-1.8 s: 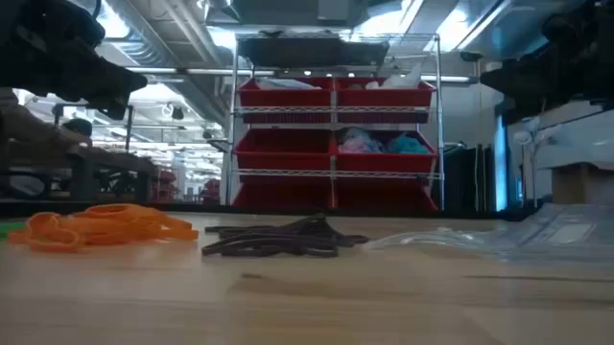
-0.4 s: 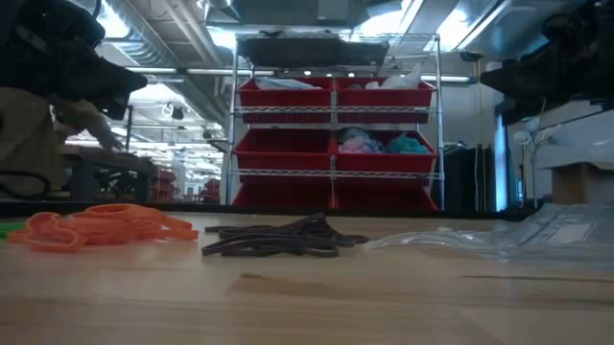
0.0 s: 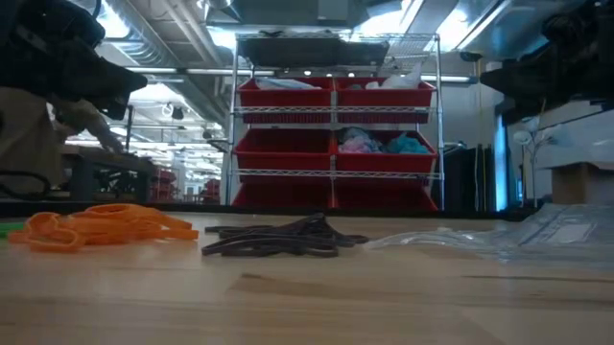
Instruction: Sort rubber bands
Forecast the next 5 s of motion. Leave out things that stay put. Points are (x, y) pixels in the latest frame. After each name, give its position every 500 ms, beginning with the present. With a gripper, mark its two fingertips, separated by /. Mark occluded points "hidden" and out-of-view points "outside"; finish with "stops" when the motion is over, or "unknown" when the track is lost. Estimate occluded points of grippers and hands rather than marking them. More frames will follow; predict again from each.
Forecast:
clear plastic zip bag: (472, 243) (472, 243) (472, 243) (472, 243) (472, 243) (466, 243) (439, 238) (406, 230) (404, 230) (403, 230) (394, 228)
robot's left gripper: (142, 85)/(142, 85) (148, 25)/(148, 25) (187, 6)/(187, 6) (308, 33)/(308, 33) (427, 117)/(427, 117) (449, 210)/(449, 210) (402, 239)/(402, 239) (362, 165)/(362, 165) (372, 177)/(372, 177) (350, 208)/(350, 208) (350, 208)/(350, 208)
robot's right gripper: (479, 82)/(479, 82) (479, 82)/(479, 82) (480, 67)/(480, 68) (481, 57)/(481, 57) (480, 74)/(480, 74) (480, 84)/(480, 84) (478, 88)/(478, 88) (465, 100)/(465, 100) (435, 147)/(437, 159) (411, 203)/(415, 216) (395, 235)/(396, 246)

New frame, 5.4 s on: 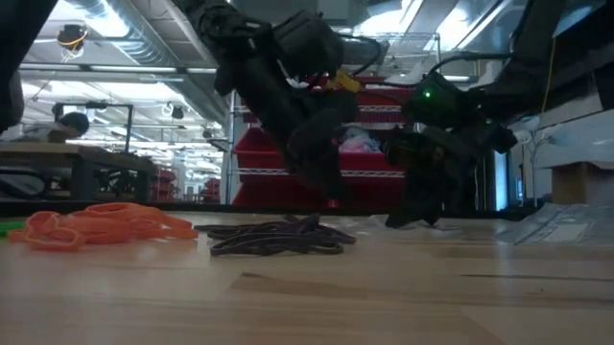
clear plastic zip bag: (388, 227) (368, 165) (365, 103) (371, 93) (373, 80) (371, 70) (365, 80) (364, 85) (365, 85) (364, 88) (358, 92)
robot's left gripper: (350, 200)/(350, 200) (338, 55)/(338, 55) (331, 48)/(337, 33) (329, 65)/(337, 44) (338, 60)/(343, 36) (351, 41)/(354, 14) (362, 28)/(362, 26) (344, 47)/(344, 47) (345, 46)/(345, 46) (345, 44)/(345, 44) (340, 31)/(341, 23)
robot's right gripper: (396, 240)/(396, 240) (381, 127)/(381, 127) (378, 59)/(378, 59) (378, 47)/(378, 47) (376, 42)/(376, 42) (375, 32)/(375, 32) (375, 32)/(375, 32) (384, 3)/(380, 17) (353, 3)/(348, 24) (340, 26)/(338, 33) (340, 35)/(340, 35)

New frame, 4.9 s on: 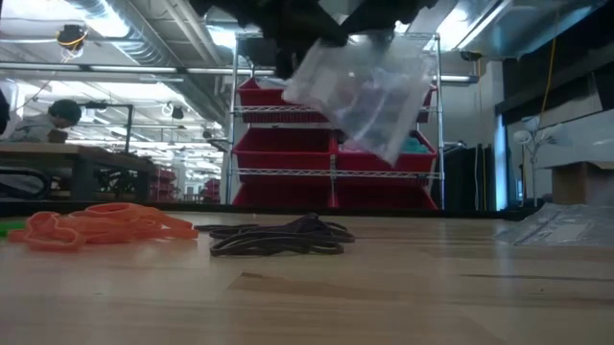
clear plastic zip bag: (363, 92) (339, 92) (330, 92) (335, 92) (355, 95) (368, 92) (365, 92) (353, 100) stops
robot's left gripper: (344, 39)/(344, 35) (327, 35)/(330, 20) (338, 21)/(340, 6) (339, 26)/(340, 17) (336, 30)/(336, 28) (336, 27)/(337, 25) (335, 31)/(335, 30) (336, 29)/(336, 27) (336, 30)/(336, 28) (330, 37)/(330, 36) (308, 63)/(308, 61)
robot's right gripper: (339, 33)/(339, 34) (341, 37)/(341, 37) (338, 34)/(338, 34) (338, 33)/(338, 33) (337, 33)/(337, 33) (339, 28)/(339, 28) (346, 4)/(346, 15) (342, 21)/(342, 32) (339, 27)/(339, 29) stops

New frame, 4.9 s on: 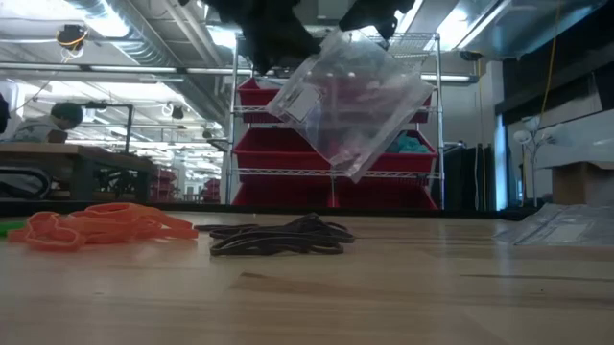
clear plastic zip bag: (349, 101) (347, 97) (347, 94) (349, 98) (324, 87) stops
robot's left gripper: (314, 57)/(315, 55) (273, 87)/(273, 85) (271, 87)/(271, 85) (274, 68)/(275, 52) (275, 52)/(279, 40) (290, 29)/(292, 16) (287, 37)/(290, 24) (238, 66)/(239, 55) (244, 83)/(245, 76) (246, 38)/(246, 27) outside
robot's right gripper: (340, 28)/(340, 28) (339, 26)/(339, 26) (338, 25)/(338, 25) (340, 26)/(340, 26) (325, 8)/(325, 8) stops

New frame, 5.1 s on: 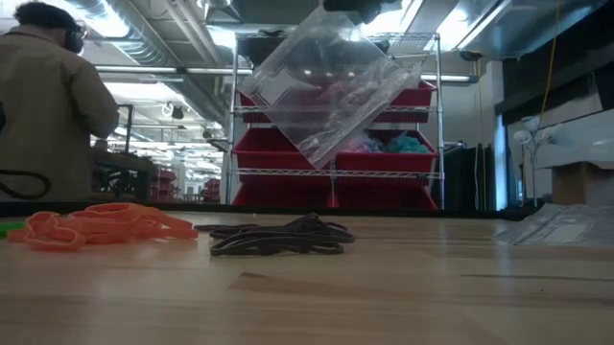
clear plastic zip bag: (323, 87) (323, 87) (323, 87) (321, 86) (321, 86) (321, 86) (321, 85) (320, 84) (316, 80) stops
robot's left gripper: outside outside outside (227, 65)/(227, 55) (272, 6)/outside (216, 58)/(216, 49) (267, 10)/outside (269, 5)/outside (282, 24)/(282, 12) (284, 39)/(285, 28) (282, 31)/(283, 20)

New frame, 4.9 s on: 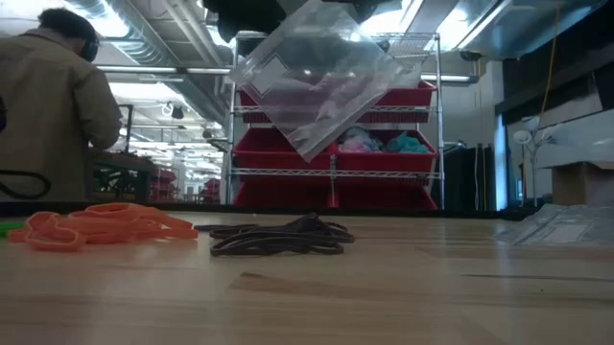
clear plastic zip bag: (315, 79) (314, 75) (314, 72) (309, 73) (293, 91) (294, 98) (289, 106) (280, 110) (284, 107) stops
robot's left gripper: (283, 30)/(284, 19) (282, 32)/(283, 21) (284, 36)/(285, 26) (293, 49)/(293, 45) (271, 82)/(271, 82) (276, 80)/(276, 80) (276, 80)/(276, 80) (276, 79)/(276, 79) (278, 77)/(278, 77) (282, 69)/(282, 69) (278, 75)/(278, 75)
robot's right gripper: outside outside outside outside (329, 4)/(330, 9) (285, 29)/(281, 24) (275, 65)/(271, 57) (290, 80)/(285, 74) (281, 84)/(281, 84) (277, 78)/(277, 78) (278, 79)/(278, 79)

